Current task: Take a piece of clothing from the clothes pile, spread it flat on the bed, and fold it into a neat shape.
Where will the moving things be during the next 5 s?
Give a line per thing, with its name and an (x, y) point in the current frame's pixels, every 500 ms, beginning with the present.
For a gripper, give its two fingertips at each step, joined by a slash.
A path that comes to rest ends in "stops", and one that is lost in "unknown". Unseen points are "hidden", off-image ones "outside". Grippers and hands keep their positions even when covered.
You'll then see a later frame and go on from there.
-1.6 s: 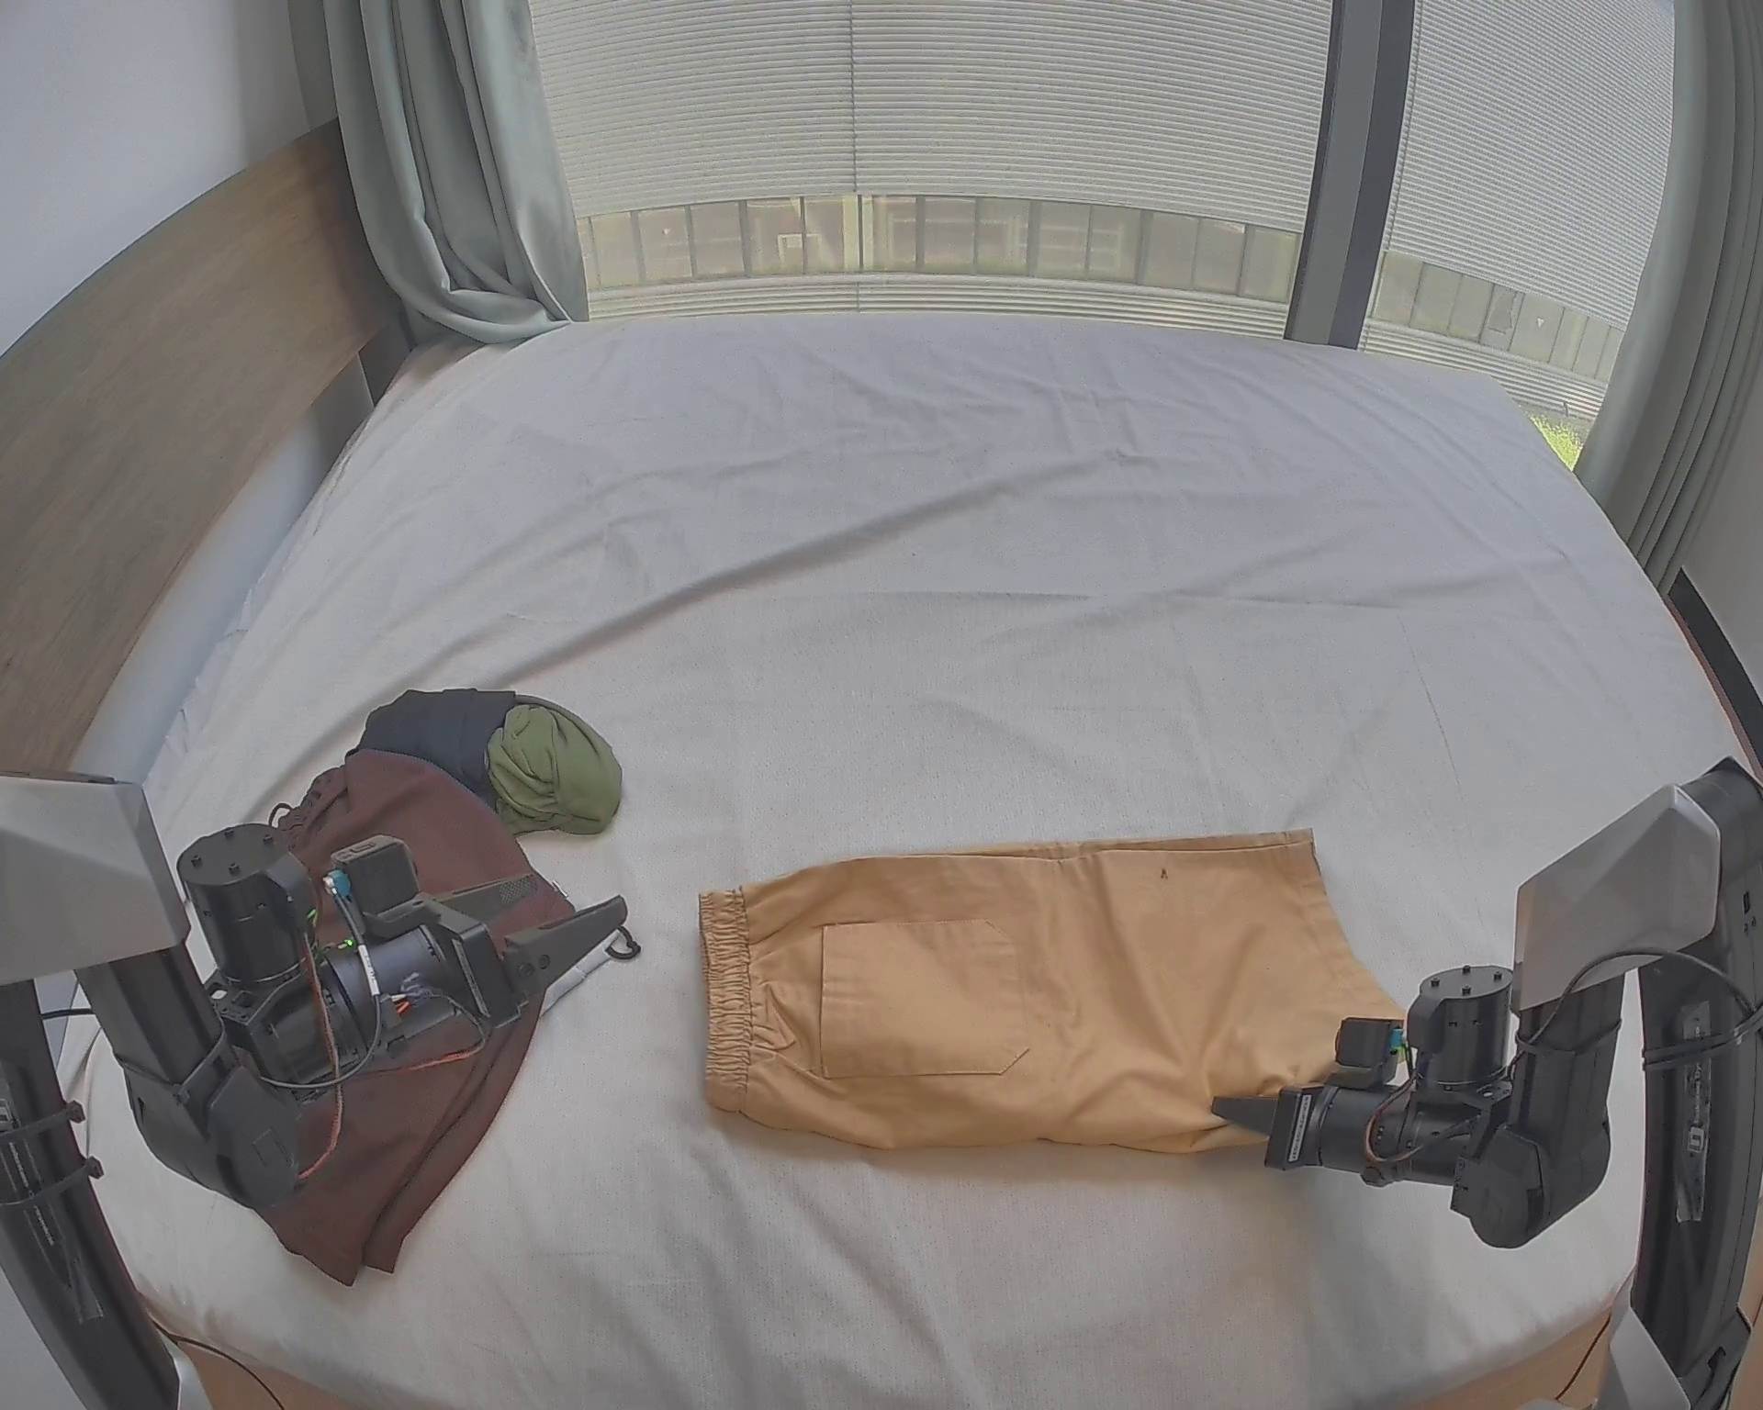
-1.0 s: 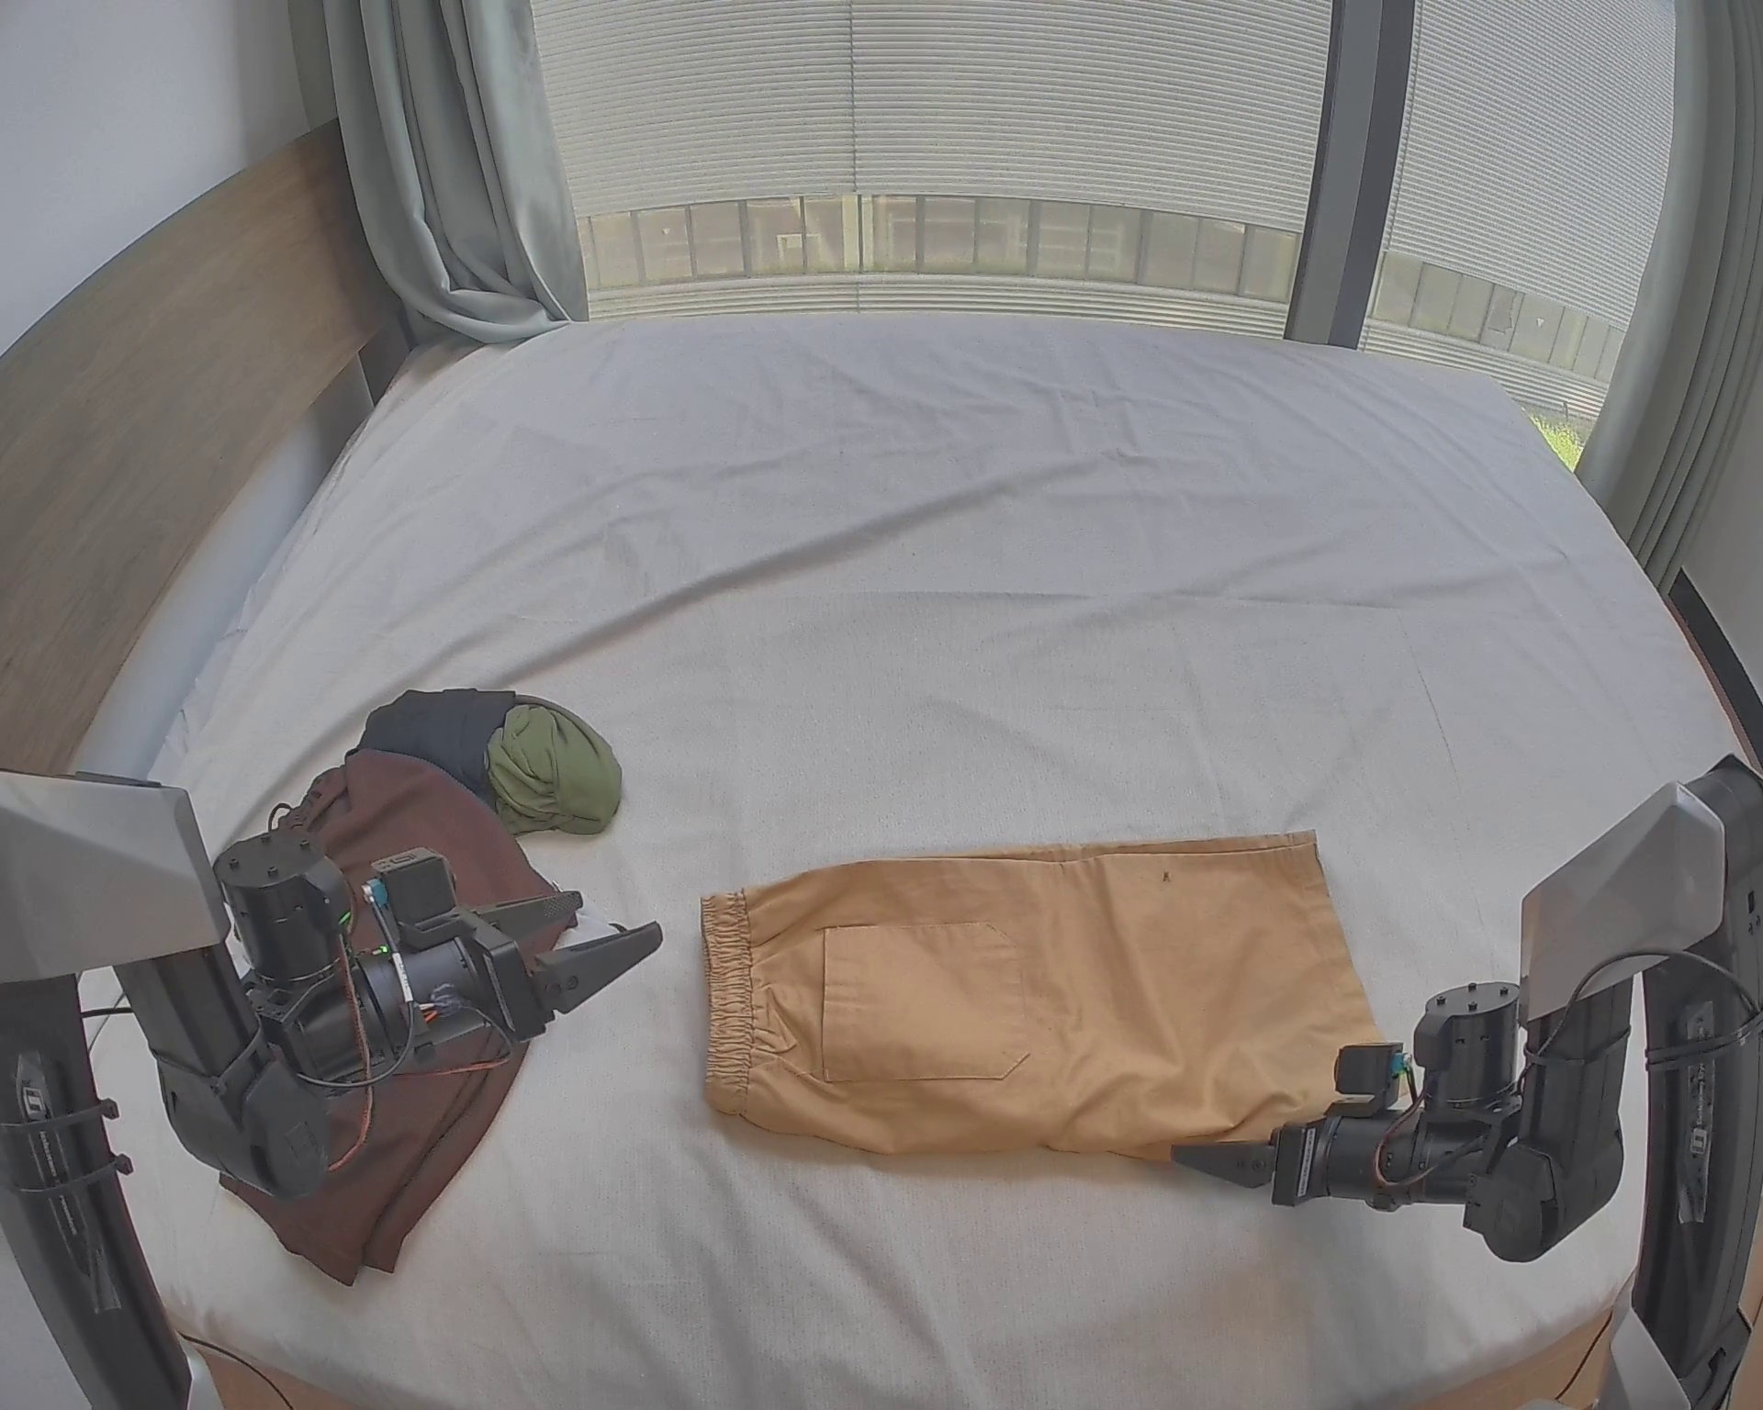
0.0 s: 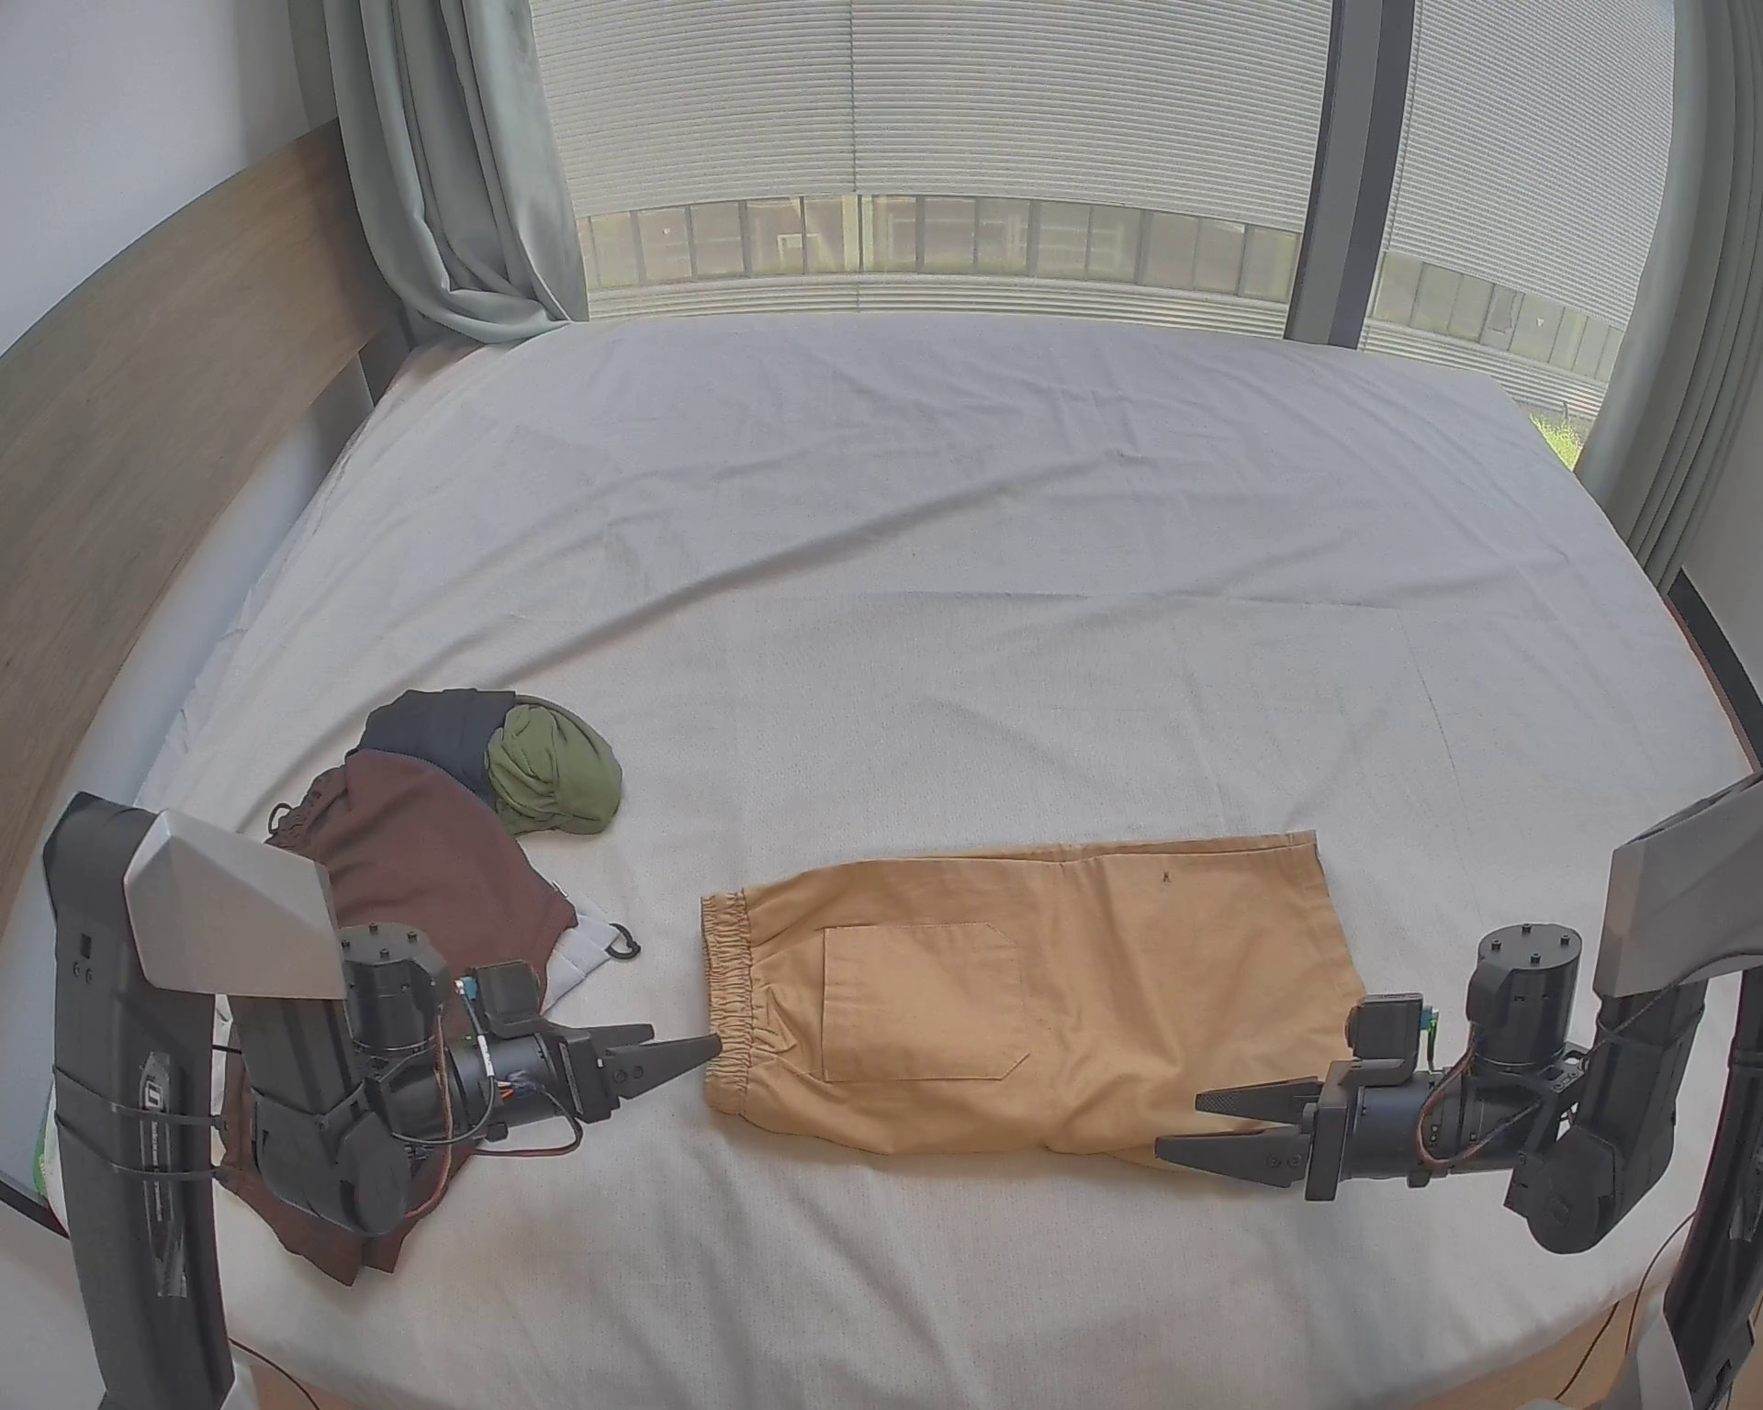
tan shorts: (1044, 1008) (1044, 1008) (1044, 1008) (1044, 1008) (1046, 1008) (1001, 1018) (923, 1034) (891, 1044) (888, 1048) (931, 1045) (980, 1042)
robot's left gripper: (654, 1032)/(718, 1046) (685, 1050)/(756, 1059) (715, 1050)/(786, 1051) (748, 1028)/(814, 1018) (776, 999)/(829, 982) (755, 987)/(765, 983) (638, 1003)/(646, 998) (562, 991)/(569, 987) (631, 991)/(638, 989) (780, 959)/(788, 956) (896, 925)/(905, 921)
robot's right gripper: (1162, 1136)/(1205, 1091) (1185, 1099)/(1226, 1055) (1187, 1093)/(1228, 1049) (1186, 1086)/(1228, 1042) (1186, 1077)/(1230, 1035) (1185, 1078)/(1230, 1037) (1171, 1097)/(1217, 1054) (1158, 1116)/(1205, 1071) (1149, 1118)/(1201, 1073) (1151, 1113)/(1202, 1069) (1146, 1102)/(1197, 1058)

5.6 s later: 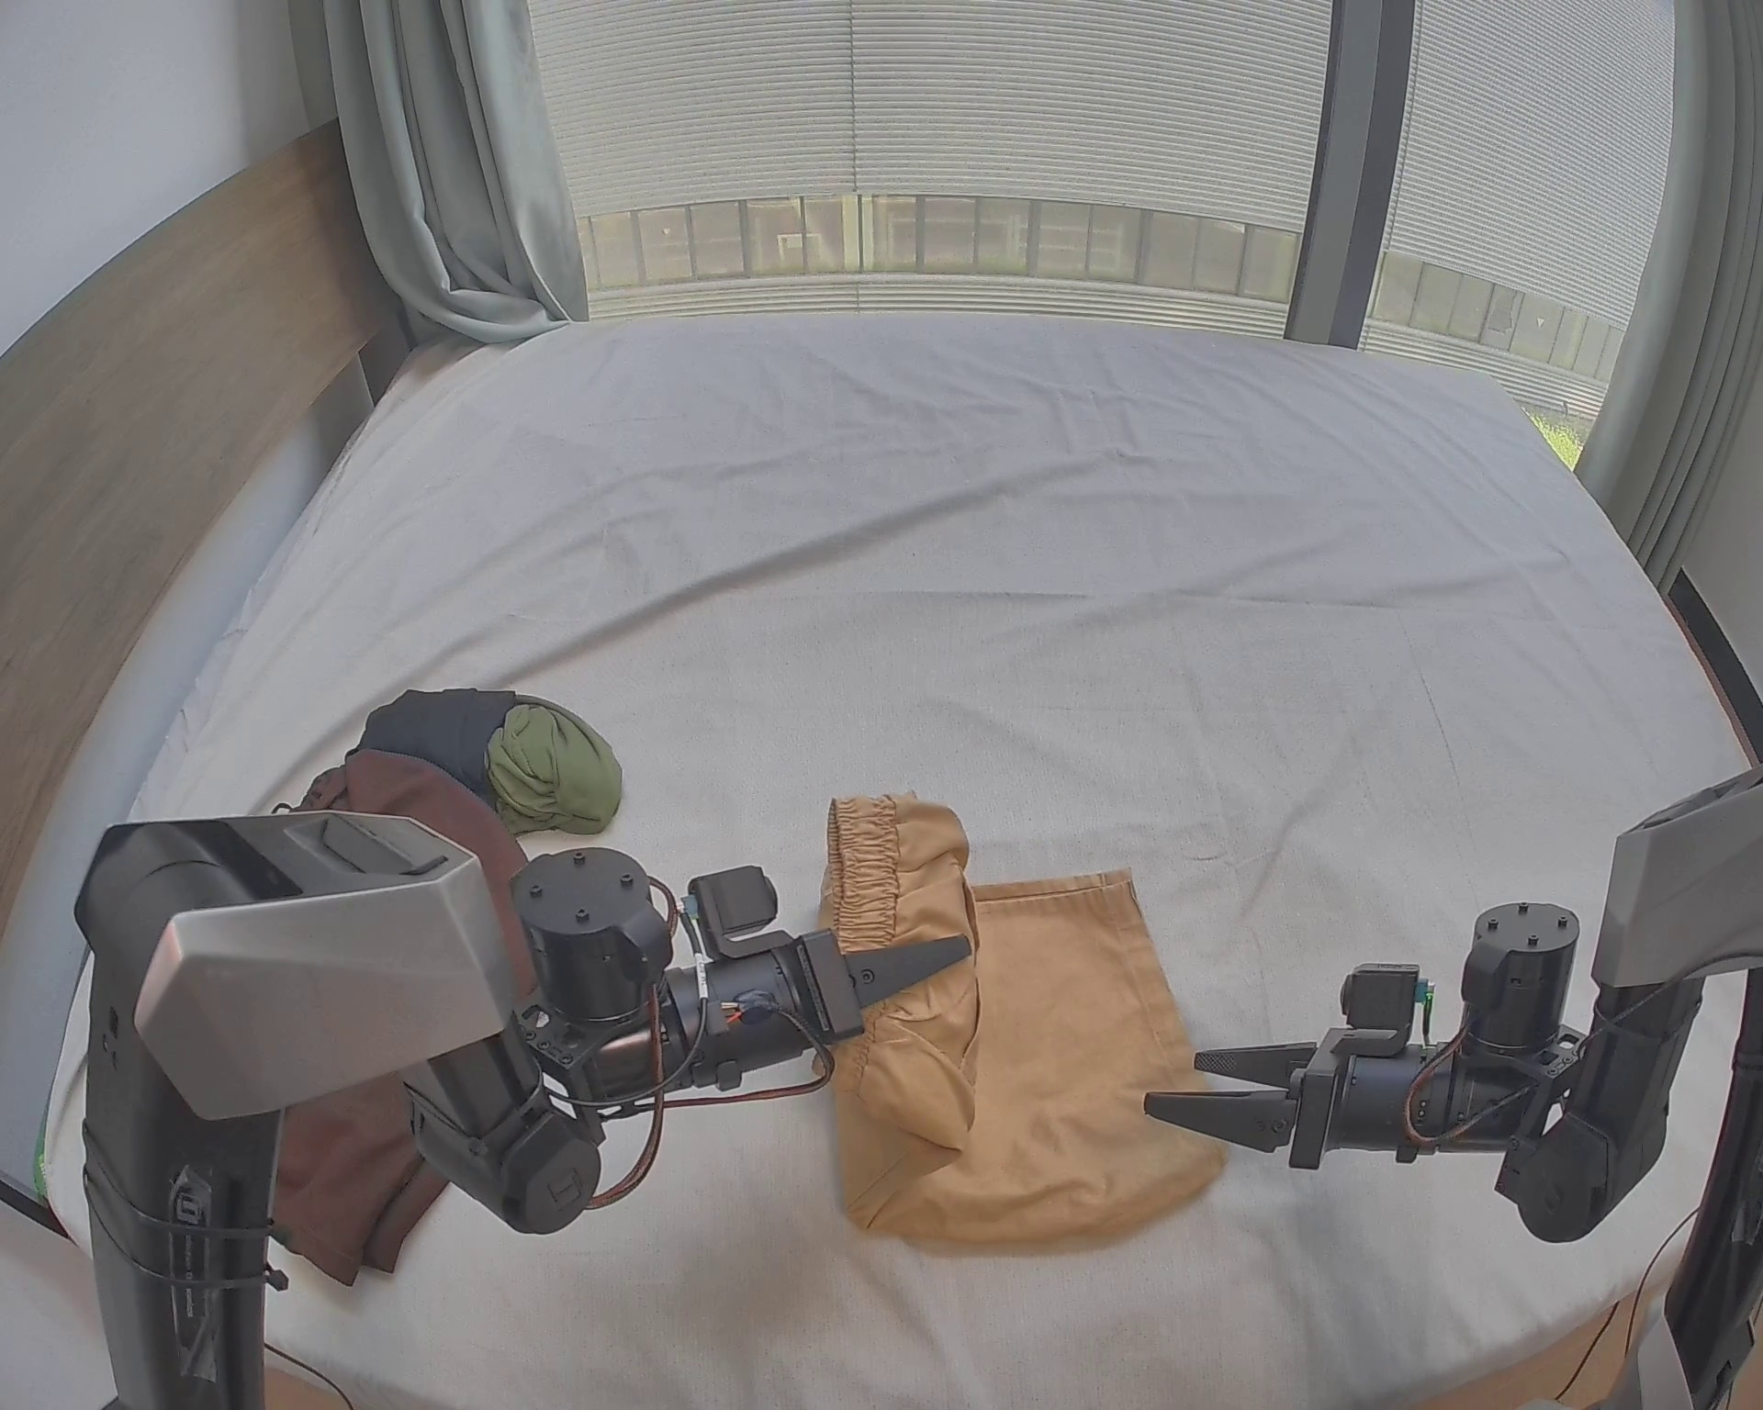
robot's left gripper: (957, 946)/(967, 942) (1015, 964)/(1025, 961) (1043, 984)/(1052, 981) (1016, 986)/(1080, 962) (943, 976)/(1015, 958) (654, 890)/(729, 901) (549, 912)/(626, 1001) (520, 941)/(592, 1031) (529, 963)/(600, 1052) (535, 969)/(606, 1059) (543, 976)/(614, 1067)
robot's right gripper: (1151, 1092)/(1201, 1051) (1167, 1037)/(1216, 1006) (1174, 1021)/(1223, 993) (1173, 1023)/(1222, 995) (1168, 1035)/(1218, 1004) (1161, 1049)/(1213, 1017) (1160, 1058)/(1217, 1027) (1171, 1071)/(1233, 1048) (1167, 1115)/(1234, 1092) (1157, 1132)/(1227, 1113) (1113, 1139)/(1183, 1121)

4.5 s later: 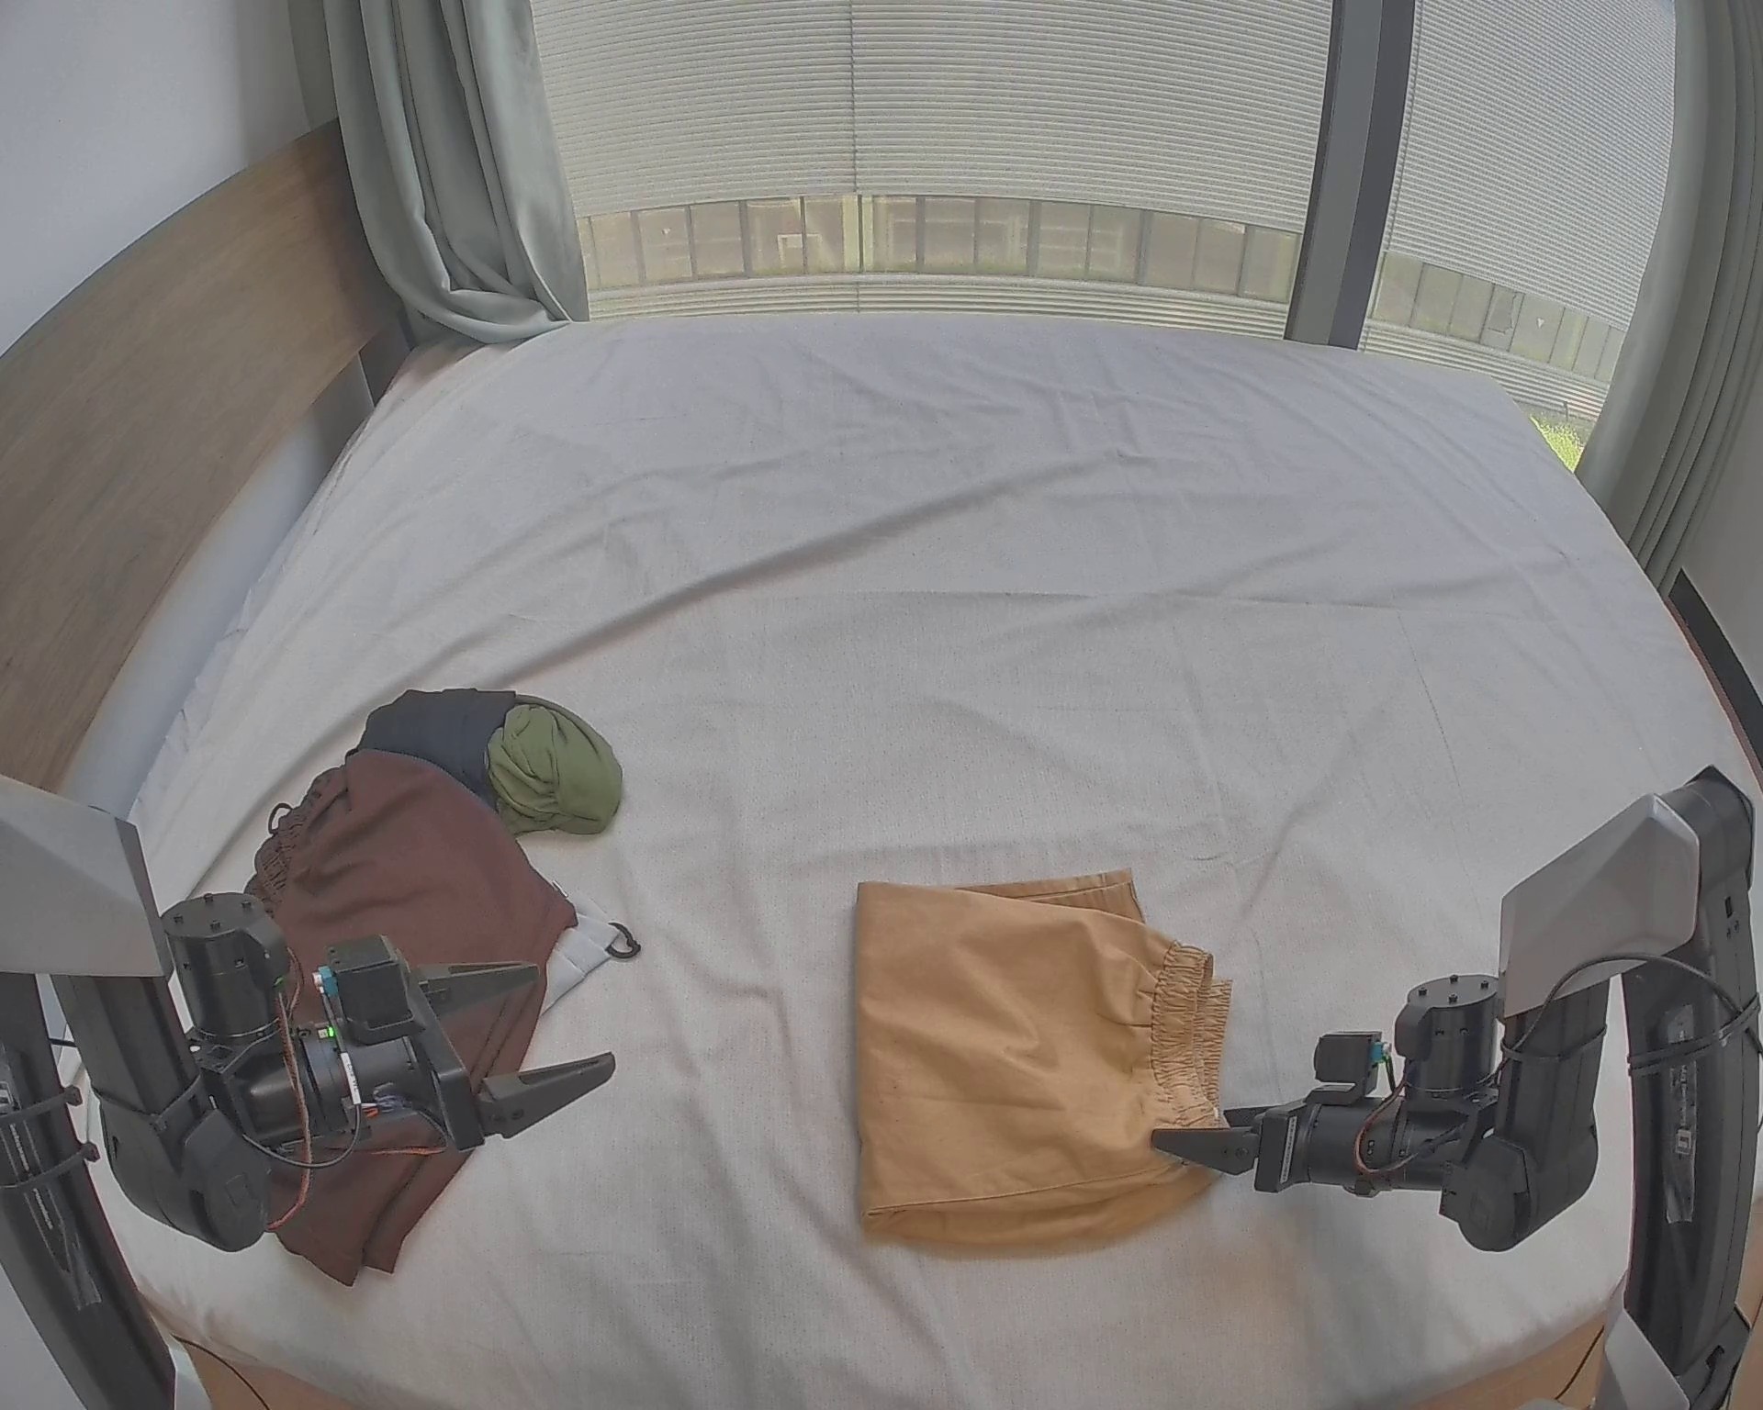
tan shorts: (1030, 1063) (1030, 1063) (1030, 1063) (1026, 1045) (1020, 1022) (1008, 980) (986, 910) (964, 840) (942, 757) (928, 700) (931, 686)
robot's left gripper: (535, 969)/(606, 1059) (543, 976)/(614, 1067) (543, 977)/(614, 1069) (546, 985)/(617, 1077) (557, 992)/(627, 1085) (571, 1006)/(640, 1102) (574, 1012)/(643, 1108) (577, 1017)/(646, 1112) stops
robot's right gripper: (1157, 1132)/(1227, 1113) (1113, 1139)/(1183, 1121) (1108, 1133)/(1171, 1120) (1133, 1130)/(1148, 1127) (1118, 1048)/(1132, 1043) (1095, 930)/(1109, 925) (1058, 826)/(1071, 823) (1024, 732)/(1038, 732) (1005, 652)/(1019, 655) (992, 608)/(1006, 611) (991, 596)/(1006, 599)

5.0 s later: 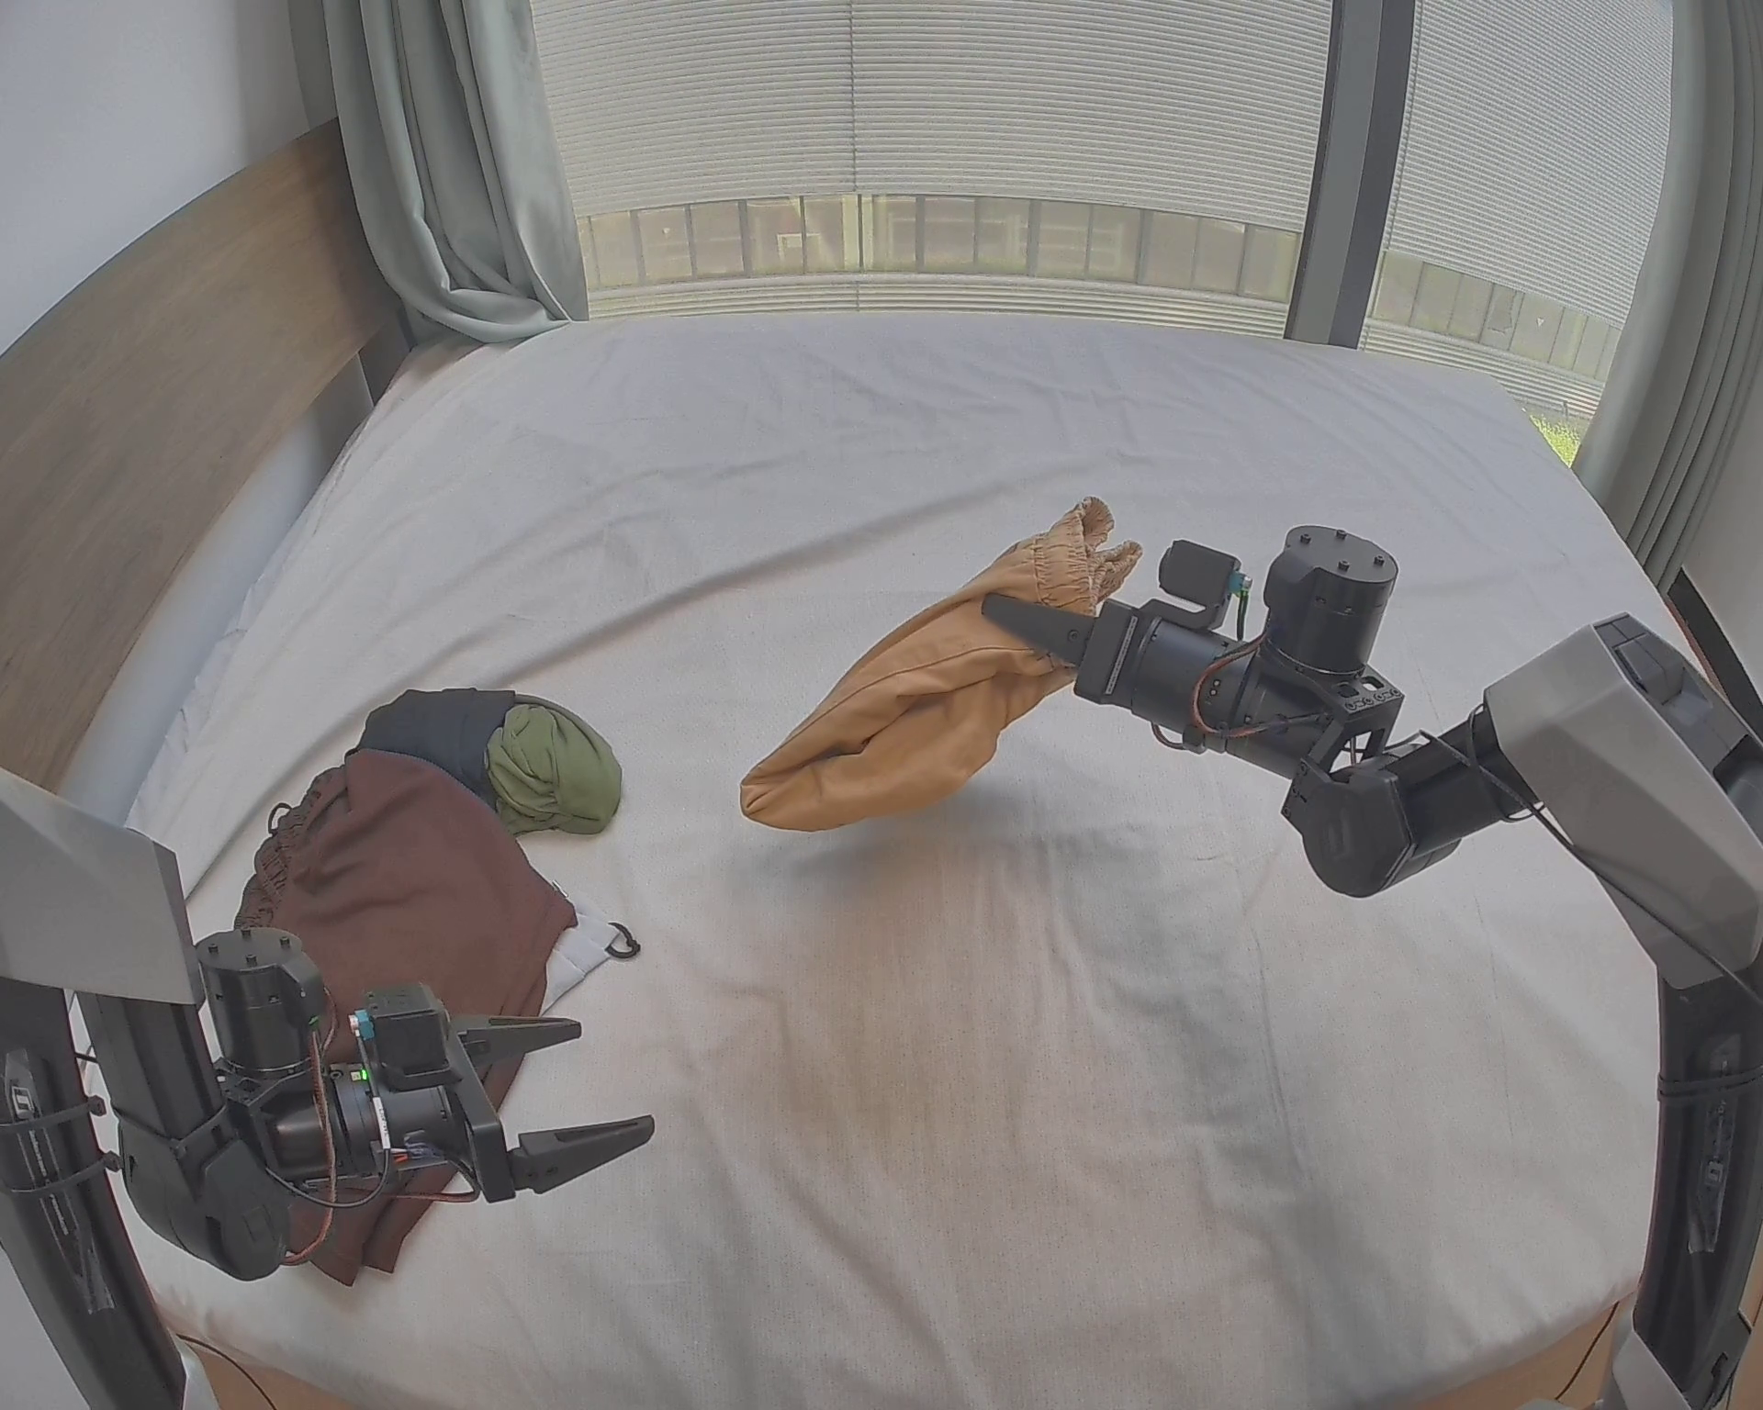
tan shorts: (931, 686) (928, 732) (933, 781) (949, 819) (958, 832) stops
robot's left gripper: (578, 1027)/(646, 1122) (581, 1035)/(648, 1129) (579, 1041)/(646, 1134) (579, 1042)/(646, 1135) (582, 1044)/(649, 1138) (582, 1043)/(649, 1137) (579, 1042)/(647, 1135) (579, 1042)/(647, 1134) (580, 1043)/(647, 1135) (597, 998)/(650, 1115) (694, 1036)/(716, 1240)
robot's right gripper: (991, 596)/(1006, 599) (974, 586)/(988, 589) (1004, 761)/(1019, 762) (1037, 835)/(1052, 835) (1023, 883)/(1088, 880) (1014, 1042)/(1090, 1015) (930, 945)/(1008, 919) (993, 850)/(1064, 844) (1003, 897)/(1076, 889) (1038, 817)/(1114, 806) (1270, 774)/(1361, 716)

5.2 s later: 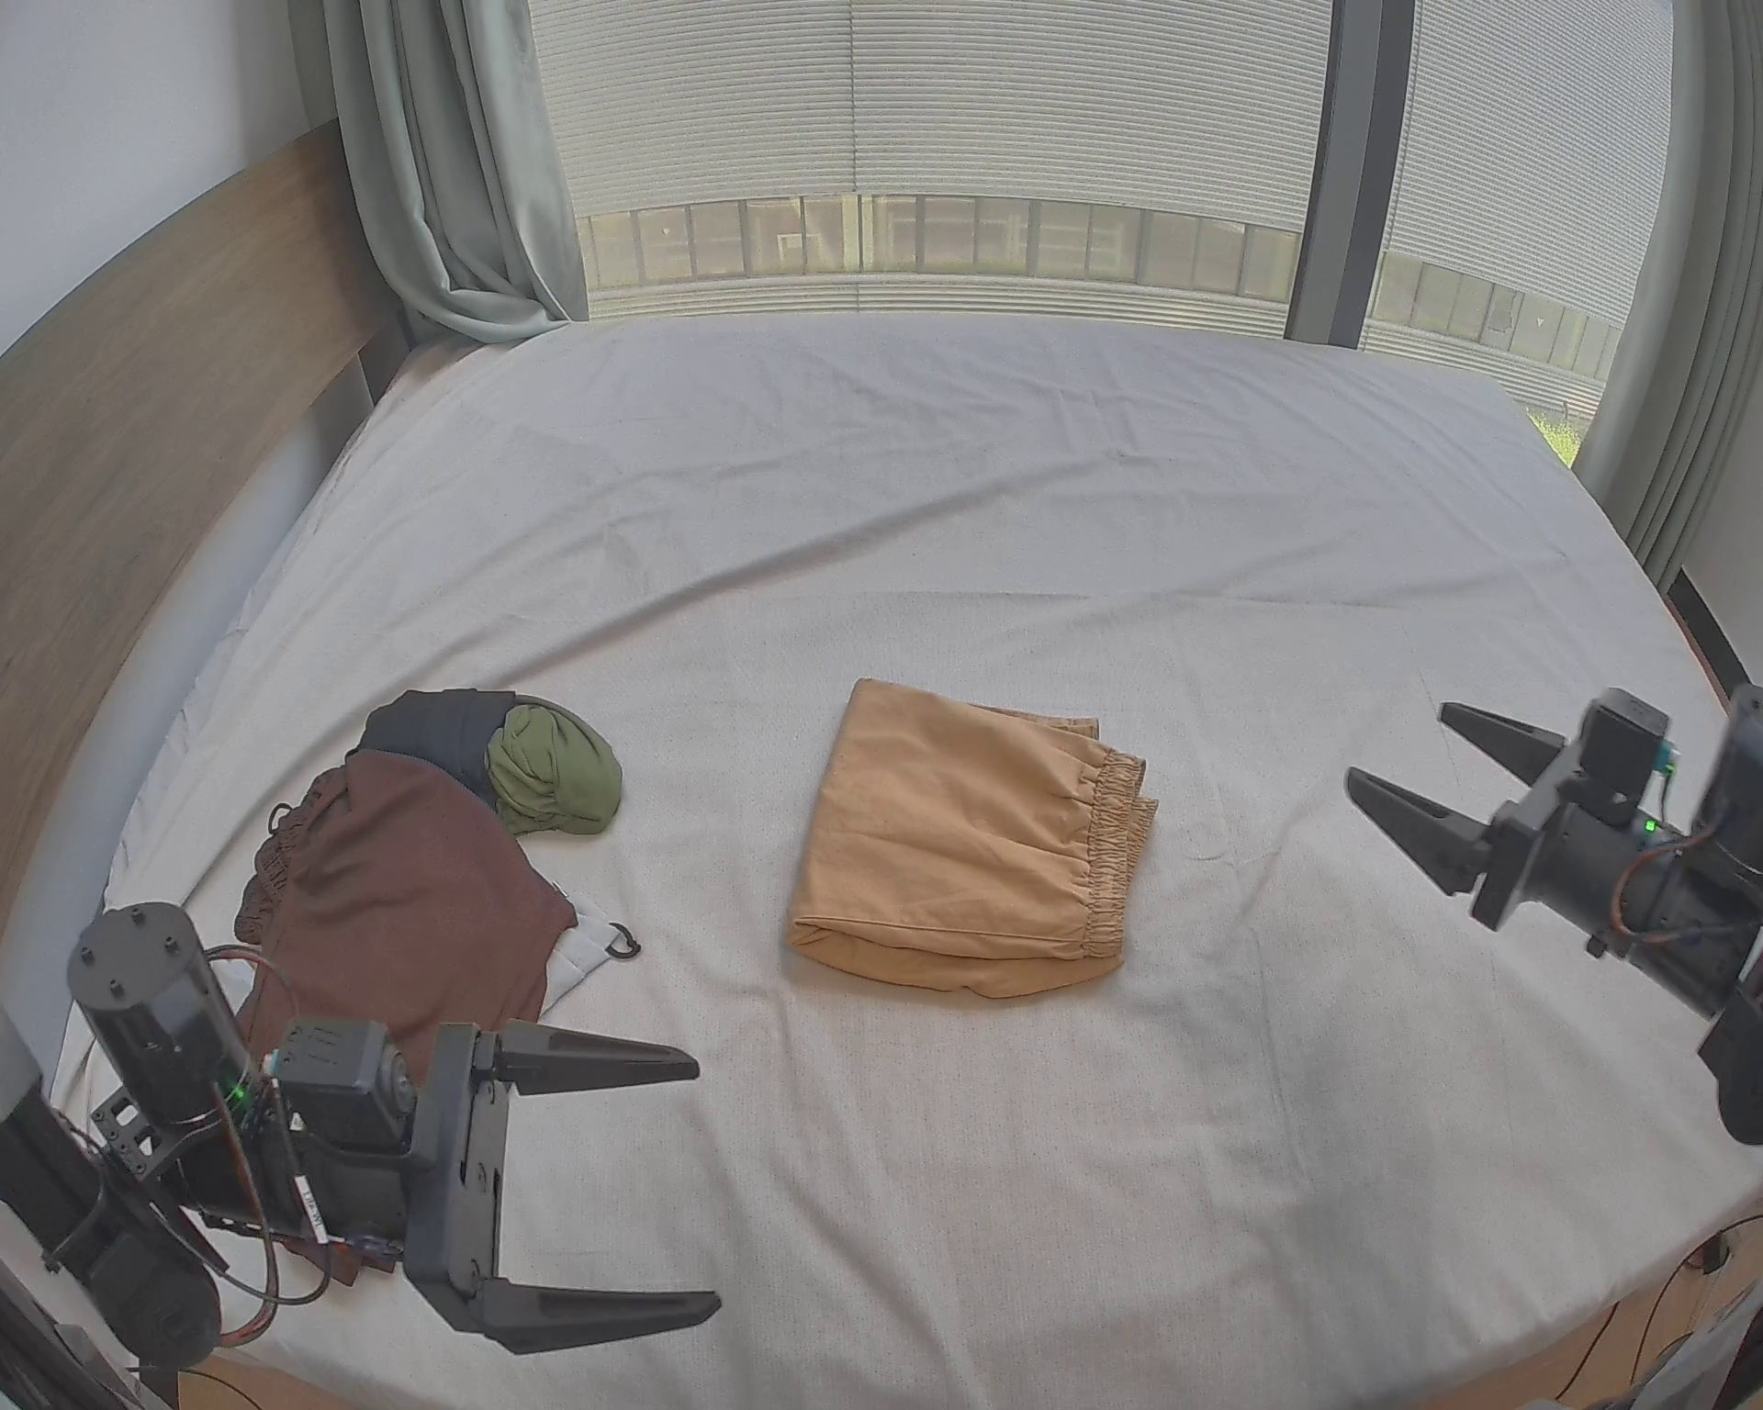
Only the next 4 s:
robot's left gripper: (681, 1069)/(703, 1303) (514, 1063)/(573, 1327) (350, 1257)/outside (146, 1193)/outside (103, 1172)/(237, 1295) (59, 1162)/(184, 1236) (48, 1160)/(175, 1227) (75, 1169)/(195, 1246) (77, 1179)/(204, 1252)
robot's right gripper: (1383, 771)/(1475, 710) (1610, 892)/(1689, 807) (1676, 1071)/(1756, 963) (1676, 1160)/outside (1695, 1142)/outside (1672, 1166)/(1761, 1109) stops

